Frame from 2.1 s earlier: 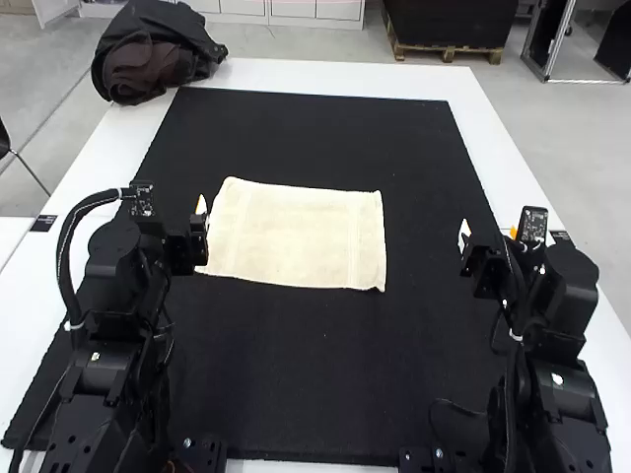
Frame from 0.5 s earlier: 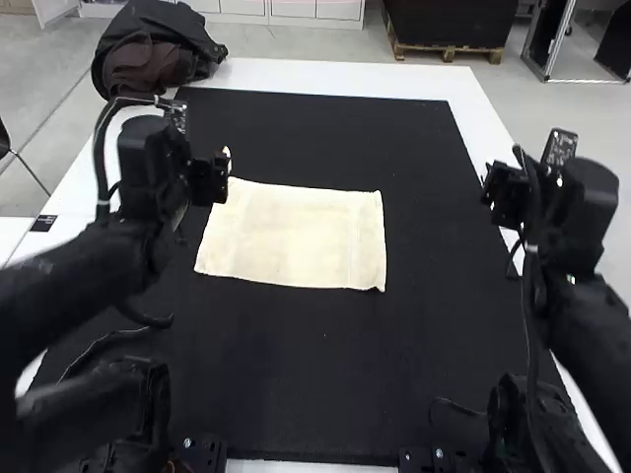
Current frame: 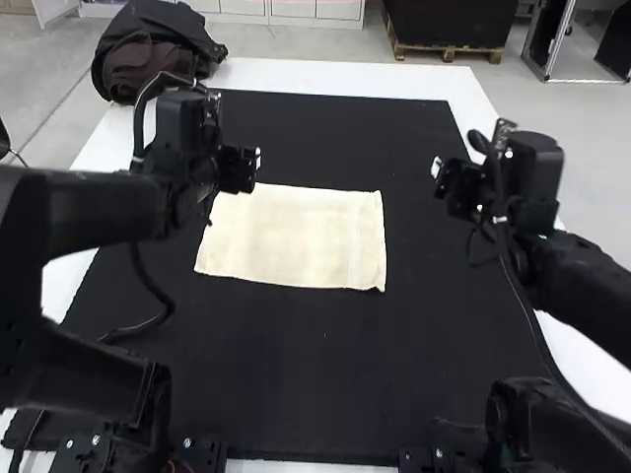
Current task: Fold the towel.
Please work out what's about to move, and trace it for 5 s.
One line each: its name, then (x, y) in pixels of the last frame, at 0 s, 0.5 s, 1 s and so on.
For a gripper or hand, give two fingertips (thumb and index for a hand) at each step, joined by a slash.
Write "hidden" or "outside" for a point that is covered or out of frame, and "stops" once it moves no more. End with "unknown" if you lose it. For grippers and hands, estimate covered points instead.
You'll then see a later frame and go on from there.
human hand: outside outside (555, 24)/(561, 28) outside outside outside outside outside (89, 28)/(92, 32) (60, 58)/(53, 63) (34, 123)/(25, 129)
robot's left gripper: (215, 148)/(256, 152) (218, 138)/(255, 137) (222, 129)/(256, 125) (230, 137)/(261, 132) (234, 140)/(263, 135) (235, 149)/(264, 143) (234, 150)/(263, 144) (234, 151)/(264, 145) (235, 154)/(264, 148) (235, 155)/(264, 149) (232, 173)/(260, 166)
robot's right gripper: (438, 157)/(480, 165) (415, 164)/(452, 172) (399, 145)/(433, 152) (385, 158)/(417, 164) (378, 168)/(408, 174) (373, 170)/(402, 175) (355, 186)/(383, 190) (355, 188)/(382, 193) (360, 191)/(380, 194) (370, 196)/(376, 196) (373, 196)/(373, 196)

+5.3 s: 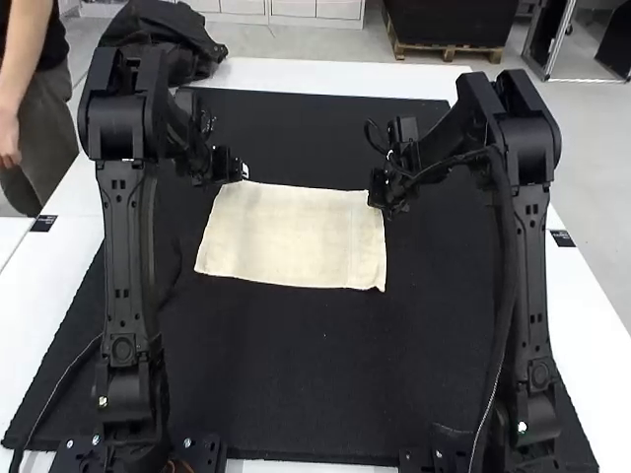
robot's left gripper: (218, 179)/(247, 170) (219, 184)/(247, 175) (233, 182)/(233, 182) (232, 186)/(232, 186) (234, 176)/(234, 176) (238, 181)/(238, 181) (236, 177)/(236, 177) (232, 167)/(232, 167) (214, 183)/(214, 183) (212, 191)/(212, 191) (212, 204)/(213, 204)
robot's right gripper: (373, 196)/(373, 196) (373, 196)/(373, 196) (373, 196)/(373, 196) (373, 195)/(373, 195) (365, 193)/(365, 193) (370, 175)/(370, 175) (384, 163)/(384, 163) (393, 163)/(393, 163) (390, 178)/(390, 178) (390, 202)/(390, 202) (388, 220)/(388, 220)

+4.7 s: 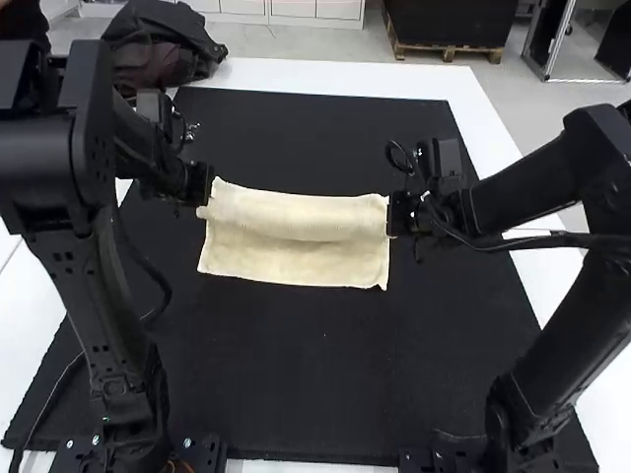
cream towel: (295, 237) (292, 251) (292, 248) (292, 244) (292, 252) (292, 257) stops
robot's left gripper: (213, 191)/(213, 191) (212, 210)/(212, 210) (215, 207)/(215, 207) (214, 199)/(214, 199) (215, 213)/(215, 213) (218, 232)/(218, 232) (213, 227)/(222, 228) (200, 216)/(232, 216) (191, 178)/(228, 176) (184, 140)/(225, 138) (177, 135)/(221, 131)
robot's right gripper: (392, 205)/(392, 205) (385, 232)/(385, 232) (387, 238)/(387, 238) (388, 230)/(388, 230) (389, 238)/(389, 238) (389, 254)/(389, 254) (385, 249)/(392, 248) (373, 246)/(404, 244) (389, 213)/(421, 225) (388, 220)/(414, 242) (383, 231)/(407, 253)

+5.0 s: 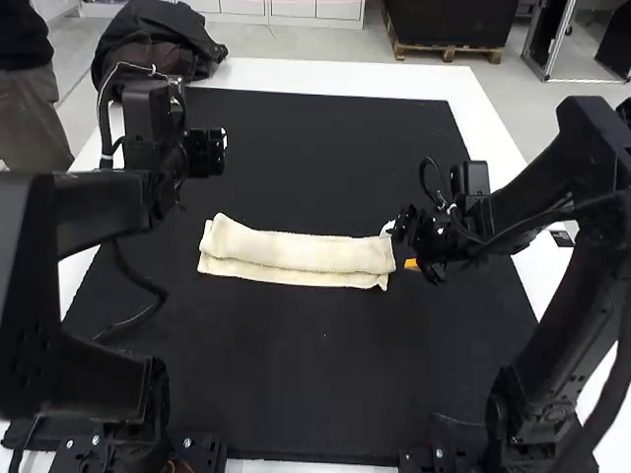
cream towel: (296, 256) (296, 256) (296, 256) (294, 257) (293, 258) (315, 256) (352, 253) (371, 254) (367, 250) (355, 246) (349, 244)
robot's left gripper: (177, 135)/(221, 131) (178, 149)/(221, 143) (178, 149)/(221, 144) (176, 146)/(220, 140) (170, 150)/(215, 144) (154, 141)/(200, 133) (150, 139)/(197, 131) (148, 134)/(196, 126) (146, 128)/(195, 121) (151, 135)/(198, 128) (153, 138)/(200, 131)
robot's right gripper: (383, 231)/(407, 253) (377, 243)/(402, 264) (366, 241)/(391, 261) (367, 244)/(388, 260) (364, 263)/(364, 263) (399, 248)/(399, 248) (446, 261)/(446, 261) (473, 267)/(473, 267) (402, 228)/(402, 228) (369, 211)/(369, 211) (348, 216)/(348, 216)

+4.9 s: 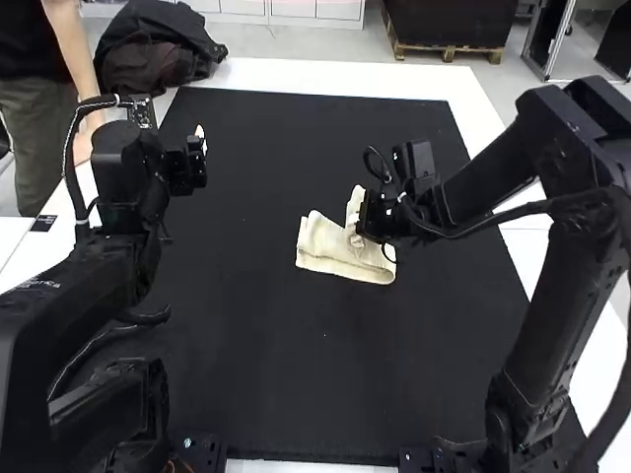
cream towel: (350, 244) (344, 242) (339, 241) (336, 238) stops
robot's left gripper: (151, 137)/(199, 130) (155, 139)/(202, 131) (155, 139)/(202, 131) (155, 140)/(202, 133) (157, 138)/(204, 131) (160, 148)/(206, 141) stops
robot's right gripper: (352, 216)/(352, 216) (336, 214)/(336, 214) (323, 212)/(323, 212) (310, 208)/(336, 215) (316, 207)/(325, 209) (317, 202)/(317, 202) (315, 209)/(315, 209) (313, 210)/(313, 210) (312, 206)/(312, 206) (302, 214)/(302, 214) (301, 224)/(301, 224)

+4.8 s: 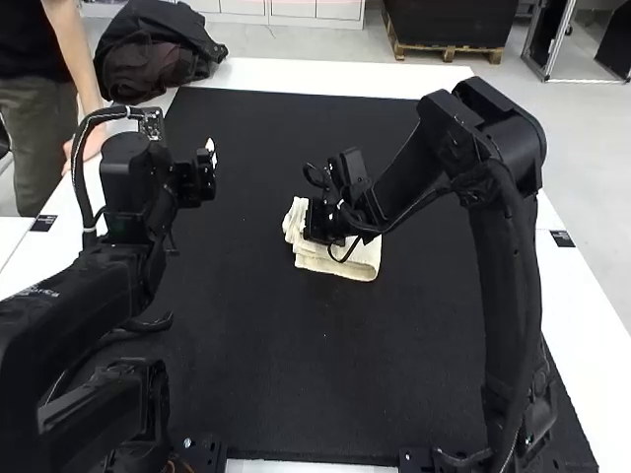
human hand: (66, 155)/(63, 173) (66, 155)/(62, 173) (65, 155)/(62, 173) (66, 155)/(64, 173) (61, 143)/(64, 156) (70, 131)/(77, 140) (78, 127)/(86, 135) (79, 126)/(87, 134) (78, 131)/(84, 140) stops
robot's left gripper: (164, 150)/(209, 143) (164, 150)/(209, 142) (163, 149)/(209, 142) (160, 144)/(206, 136) (147, 131)/(196, 122) (131, 114)/(185, 101) (107, 101)/(165, 85) (89, 101)/(152, 86) (108, 138)/(168, 127) (131, 174)/(185, 166) (144, 204)/(196, 199)
robot's right gripper: (300, 223)/(300, 223) (302, 232)/(302, 232) (302, 228)/(302, 228) (296, 198)/(296, 198) (360, 73)/(360, 73) (480, 41)/(480, 41) (602, 56)/(602, 56) outside (611, 125)/(611, 125) (534, 186)/(534, 186) (515, 221)/(515, 221)

